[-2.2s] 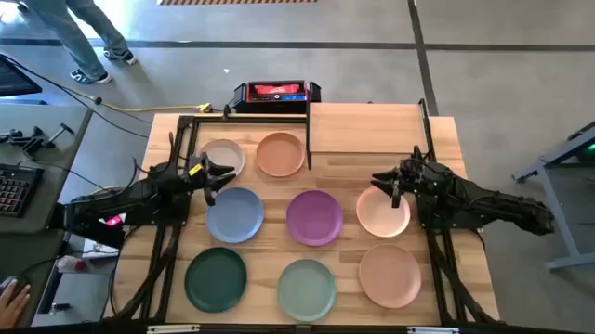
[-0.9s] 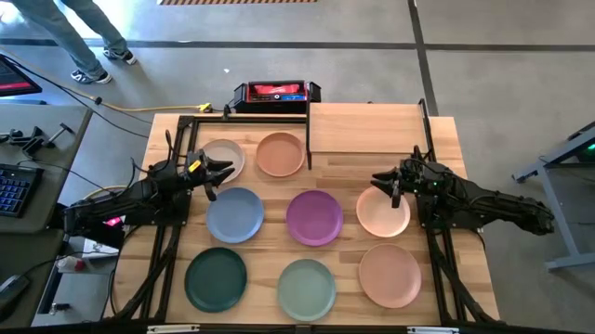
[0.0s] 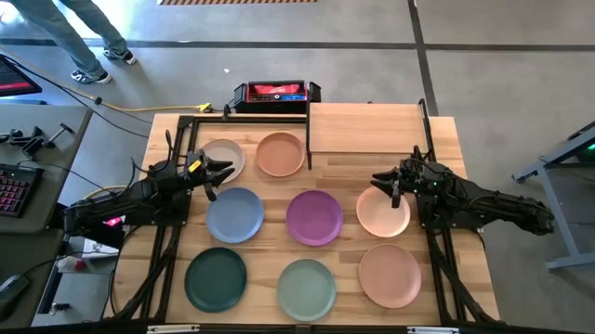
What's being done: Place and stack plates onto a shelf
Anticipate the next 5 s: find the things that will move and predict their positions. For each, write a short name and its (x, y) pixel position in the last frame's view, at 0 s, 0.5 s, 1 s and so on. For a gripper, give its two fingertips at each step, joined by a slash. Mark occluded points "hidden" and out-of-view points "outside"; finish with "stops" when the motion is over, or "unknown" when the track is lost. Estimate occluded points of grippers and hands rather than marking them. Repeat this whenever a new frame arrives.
robot's left gripper: (233, 164)/(235, 169) (233, 164)/(235, 169) (232, 161)/(234, 166) (211, 134)/(212, 138) (185, 122)/(186, 126) (161, 113)/(161, 118) (217, 115)/(221, 120) (228, 122)/(232, 127) (228, 122)/(231, 127) stops
robot's right gripper: (370, 182)/(372, 177) (370, 182)/(372, 177) (370, 182)/(372, 177) (370, 178)/(372, 173) (381, 159)/(381, 154) (391, 148)/(391, 142) (388, 166)/(392, 163) (394, 189)/(399, 185) (394, 198)/(399, 193) stops

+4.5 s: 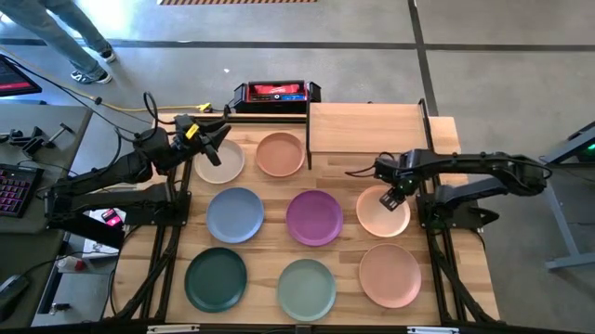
light peach plate: (383, 211) (383, 211) (383, 211) (381, 211) (377, 212) (372, 197) (374, 159) (389, 130) (394, 126) stops
robot's right gripper: (397, 199)/(402, 194) (398, 197)/(403, 193) (400, 201)/(406, 197) (400, 202)/(400, 202) (397, 197)/(397, 197) (393, 180)/(393, 180) (399, 145)/(399, 145) (421, 122)/(421, 122) stops

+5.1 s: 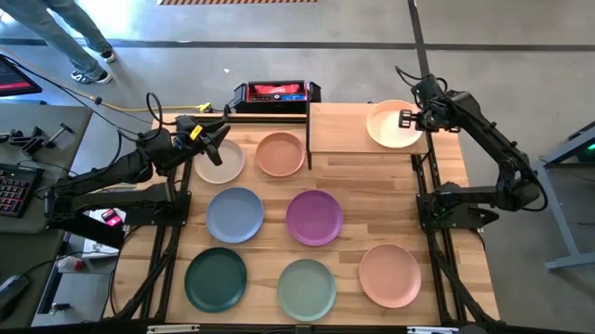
robot's left gripper: (226, 122)/(230, 126) (226, 122)/(230, 127) (234, 146)/(238, 150) (251, 138)/(254, 140) (250, 145)/(253, 146) (254, 185)/(259, 187) (246, 184)/(248, 191) stops
robot's right gripper: (422, 127)/(422, 127) (418, 127)/(424, 127) (397, 131)/(401, 131) (385, 124)/(388, 124) (383, 123)/(386, 123) (383, 124)/(386, 122) (385, 128)/(388, 126) stops

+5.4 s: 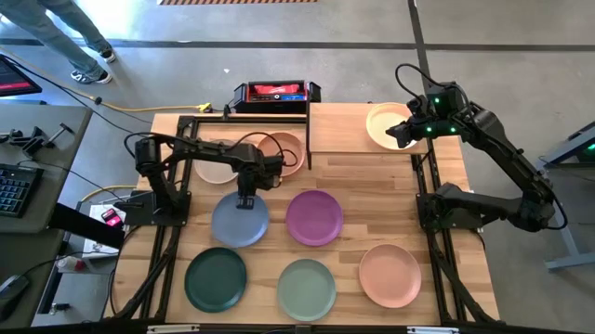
blue plate: (240, 219) (246, 222) (268, 194) (308, 133) (330, 84) (339, 79) (344, 100) (341, 114) (333, 118) (327, 112) (329, 112)
robot's left gripper: (248, 193)/(248, 194) (242, 196)/(242, 197) (258, 175)/(258, 175) (293, 106)/(293, 106) (300, 53)/(300, 54) (308, 67)/(308, 67) (315, 95)/(315, 95) (312, 109)/(312, 109) (299, 104)/(299, 104) stops
robot's right gripper: (386, 132)/(389, 130) (386, 132)/(389, 130) (388, 136)/(391, 134) (386, 132)/(389, 130) (386, 130)/(389, 129) (390, 115)/(392, 113) (390, 114)/(392, 112) (377, 118)/(378, 114) (366, 112)/(369, 106) (355, 115)/(360, 108) (353, 110)/(355, 107)

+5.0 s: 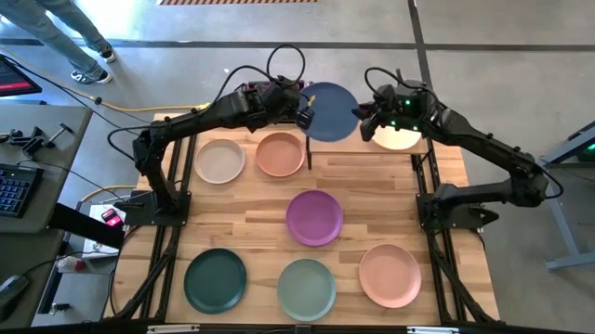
blue plate: (328, 112) (333, 114) (333, 118) (338, 118) (347, 112) (345, 117) (341, 122) stops
robot's left gripper: (297, 100)/(297, 100) (301, 105)/(302, 106) (306, 110)/(308, 112) (302, 102)/(307, 106) (290, 98)/(295, 104) (282, 117)/(286, 124) (279, 120)/(283, 127) stops
robot's right gripper: (353, 110)/(355, 107) (357, 108)/(357, 108) (358, 109)/(358, 109) (368, 104)/(368, 104) (377, 102)/(377, 102) (371, 111)/(371, 111) (365, 116)/(365, 116) (362, 118)/(362, 118) stops

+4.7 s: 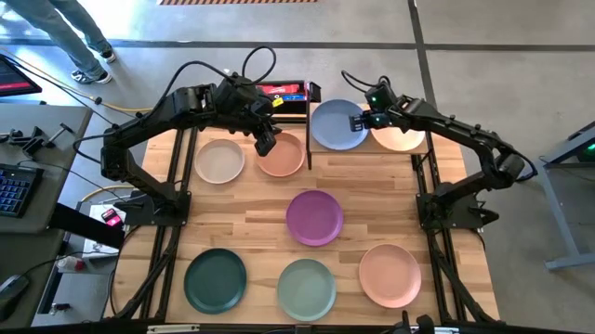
robot's left gripper: (277, 123)/(280, 130) (275, 124)/(279, 131) (262, 135)/(266, 143) (248, 160)/(251, 167) (238, 172)/(241, 179) (240, 179)/(244, 185) (247, 189)/(252, 194) (258, 199)/(263, 204) stops
robot's right gripper: (362, 120)/(364, 119) (361, 116)/(366, 115) (361, 122)/(366, 120) (356, 153)/(360, 151) (353, 186)/(357, 184) (349, 207)/(353, 205) (343, 209)/(348, 205) (338, 210)/(343, 206) (337, 214)/(340, 212) (336, 213)/(336, 213) (342, 197)/(342, 197)

